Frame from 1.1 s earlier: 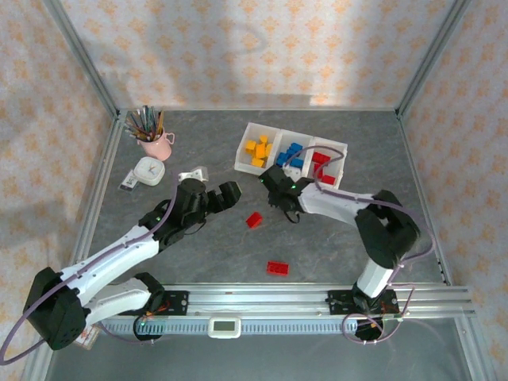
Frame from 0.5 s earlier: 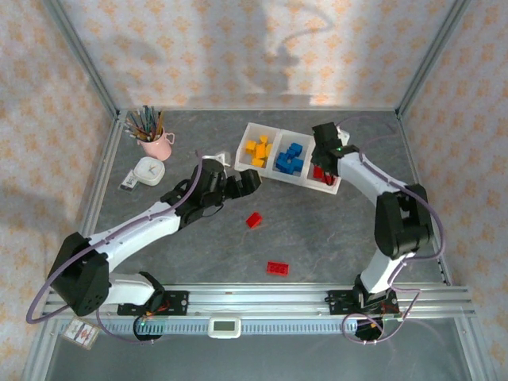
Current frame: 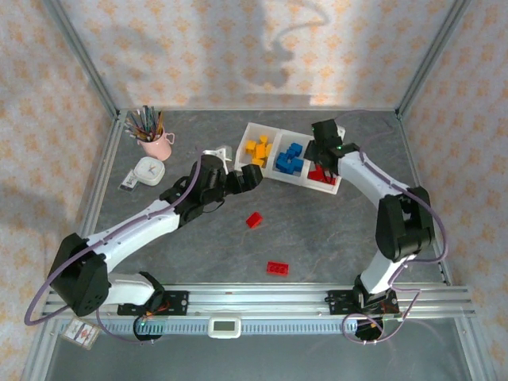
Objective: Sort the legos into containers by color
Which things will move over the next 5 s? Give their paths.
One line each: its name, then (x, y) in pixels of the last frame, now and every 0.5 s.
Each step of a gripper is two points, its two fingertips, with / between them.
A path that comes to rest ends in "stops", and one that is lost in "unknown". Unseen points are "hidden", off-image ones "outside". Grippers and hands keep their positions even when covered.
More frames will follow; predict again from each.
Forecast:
small red lego brick: (254, 220) (254, 220) (254, 220) (254, 220) hidden hidden (292, 171) (312, 170) hidden hidden (328, 171)
robot's left gripper: (237, 177)/(259, 171) (217, 182)/(239, 174) (200, 193)/(222, 183) (197, 195)/(219, 185) (197, 195)/(219, 185) (198, 196)/(220, 185) (210, 193)/(233, 183) (234, 187)/(256, 179) (236, 181)/(258, 173) (219, 196)/(241, 189) (206, 212)/(228, 204)
robot's right gripper: (313, 152)/(329, 158) (271, 181)/(291, 183) (246, 209)/(268, 208) (246, 214)/(264, 214) (246, 219)/(259, 219) (249, 218)/(256, 218) (269, 189)/(275, 190) (325, 161)/(330, 164) (319, 151)/(333, 157) (295, 189)/(314, 193) (273, 244)/(299, 245)

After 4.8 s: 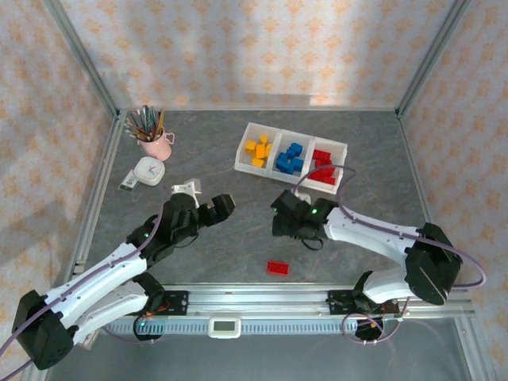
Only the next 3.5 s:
long red lego brick: (277, 268) (277, 268) (277, 268) (275, 267) hidden hidden (323, 163) (324, 164)
robot's left gripper: (210, 207)/(231, 199) (203, 215)/(225, 205) (202, 217)/(224, 208) (202, 217)/(224, 208) (214, 200)/(236, 192) (218, 190)/(240, 180) (206, 182)/(228, 173) (129, 185)/(157, 170)
robot's right gripper: (280, 228)/(304, 229) (263, 258)/(292, 260) (267, 264)/(289, 265) (265, 254)/(282, 255) (301, 180)/(317, 185) (320, 151)/(336, 157) (324, 136)/(352, 146) (362, 176)/(388, 191)

